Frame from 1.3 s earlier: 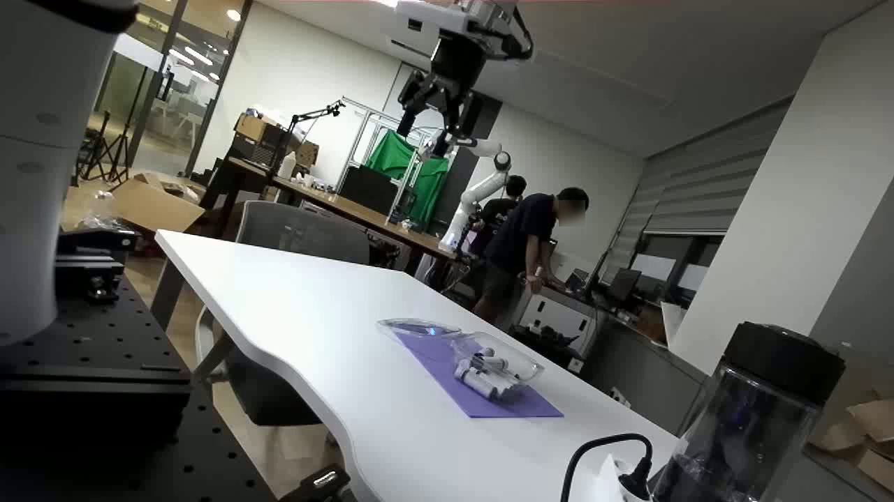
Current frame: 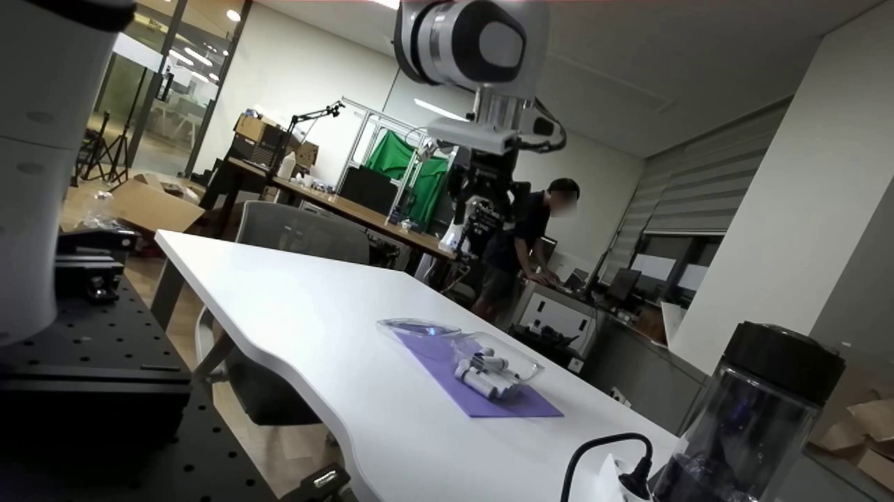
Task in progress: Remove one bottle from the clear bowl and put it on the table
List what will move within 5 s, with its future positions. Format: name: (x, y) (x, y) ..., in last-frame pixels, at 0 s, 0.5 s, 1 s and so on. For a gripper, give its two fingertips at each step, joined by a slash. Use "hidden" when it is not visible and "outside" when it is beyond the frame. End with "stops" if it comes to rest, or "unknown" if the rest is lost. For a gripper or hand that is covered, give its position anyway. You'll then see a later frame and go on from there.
gripper: (499, 237)/(460, 222) (530, 322)/(490, 306) (536, 343)/(496, 327) (537, 346)/(498, 331) (525, 363)/(495, 349) (524, 338)/(506, 330) (520, 356)/(486, 339) (510, 371)/(476, 352) (507, 376)/(474, 357) (502, 373)/(483, 362) (497, 368)/(487, 362)

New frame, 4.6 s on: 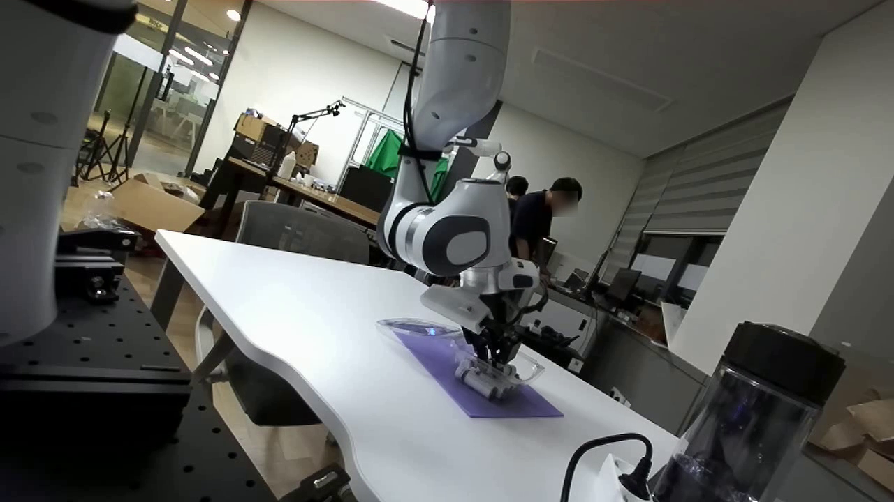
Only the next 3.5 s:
small white bottle with black cap: (492, 364) (489, 354) (493, 312) (453, 299) (418, 292) (386, 288) (364, 298) (355, 308)
gripper: (500, 373)/(485, 363) (498, 361)/(488, 356) (503, 310)/(494, 306) (459, 303)/(449, 299) (426, 295)/(416, 291) (394, 291)/(384, 287) (373, 297)/(359, 290) (385, 296)/(352, 282)

